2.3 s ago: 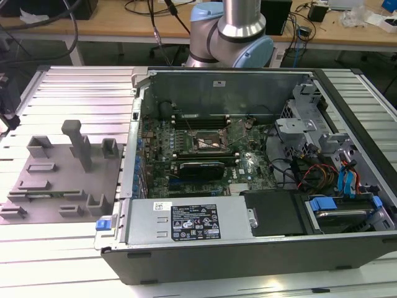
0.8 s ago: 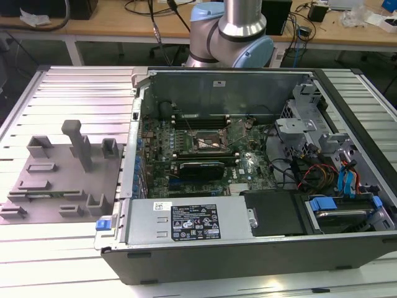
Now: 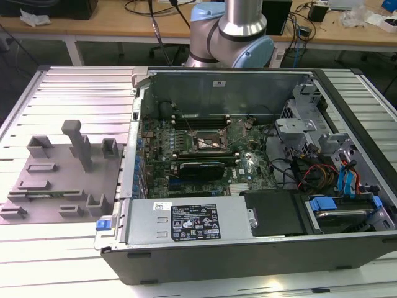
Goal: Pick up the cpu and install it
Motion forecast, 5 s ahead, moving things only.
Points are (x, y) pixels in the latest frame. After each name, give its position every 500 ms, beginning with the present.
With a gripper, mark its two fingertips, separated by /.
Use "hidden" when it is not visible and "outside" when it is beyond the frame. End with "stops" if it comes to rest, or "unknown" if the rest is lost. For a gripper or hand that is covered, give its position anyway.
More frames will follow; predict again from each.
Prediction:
square silver CPU: hidden hidden hidden hidden hidden hidden (24, 89) (37, 89) (47, 89) (56, 89) (66, 89)
gripper: outside outside outside outside (7, 91)/outside (36, 91)/(6, 90) (45, 91)/(16, 90) (57, 91)/(28, 90) (68, 91)/(38, 91) (76, 91)/(47, 91) (84, 91)/(55, 91)

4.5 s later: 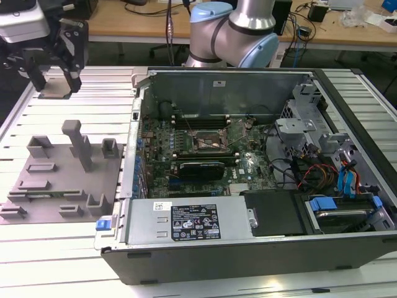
square silver CPU: (56, 89) (66, 89) (75, 88) (85, 88) (97, 88) (112, 88) (131, 88) (149, 88) (167, 88) (187, 88) (205, 88)
gripper: (76, 91)/(47, 91) (84, 91)/(55, 91) (97, 91)/(68, 91) (106, 91)/(77, 91) (119, 91)/(90, 91) (131, 91)/(102, 91) (147, 91)/(119, 91) (164, 91)/(136, 91) (179, 91)/(151, 91) (203, 91)/(175, 91) (218, 91)/(191, 91)

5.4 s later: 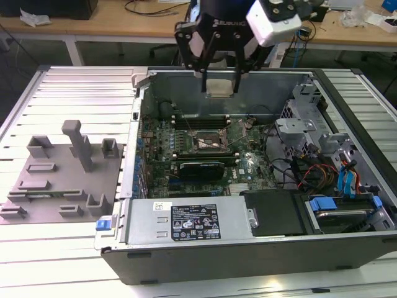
square silver CPU: (220, 88) (233, 88) (246, 88) (257, 88) (258, 90) (251, 93) (244, 96) (238, 98) (232, 100) (227, 102) (221, 104)
gripper: (231, 91)/(204, 91) (246, 91)/(219, 91) (259, 91)/(232, 91) (270, 91)/(244, 91) (272, 92)/(245, 91) (263, 95)/(238, 95) (256, 98)/(232, 98) (248, 100)/(224, 100) (242, 103)/(219, 102) (237, 105)/(215, 104) (232, 106)/(210, 106)

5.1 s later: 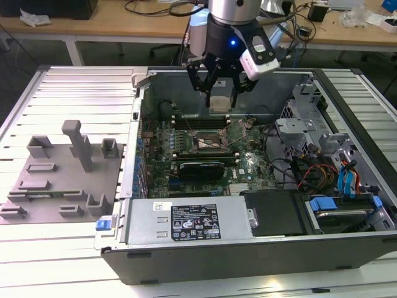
square silver CPU: (220, 104) (218, 108) (217, 112) (216, 116) (214, 119) (213, 121) stops
gripper: (230, 107)/(208, 106) (228, 110)/(207, 110) (227, 114)/(206, 114) (226, 118)/(205, 118) (223, 121)/(203, 121) (222, 123)/(202, 123) stops

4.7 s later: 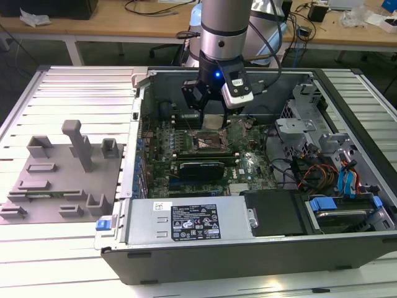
gripper: (222, 125)/(203, 122) (223, 126)/(203, 122) (223, 127)/(204, 122) (223, 128)/(205, 121) (222, 129)/(205, 121) (222, 130)/(206, 121) (221, 131)/(207, 121) (221, 132)/(208, 121) (220, 133)/(209, 121) stops

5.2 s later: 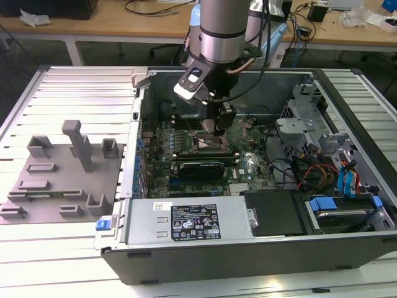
square silver CPU: (211, 126) (211, 126) (211, 127) (211, 129) (211, 130) (211, 131) (210, 133) (210, 134) stops
gripper: (217, 135)/(211, 122) (216, 136)/(212, 122) (216, 137)/(212, 123) (216, 139)/(212, 125) (215, 140)/(211, 126) (215, 139)/(211, 126) (213, 142)/(211, 129) (213, 143)/(211, 130) stops

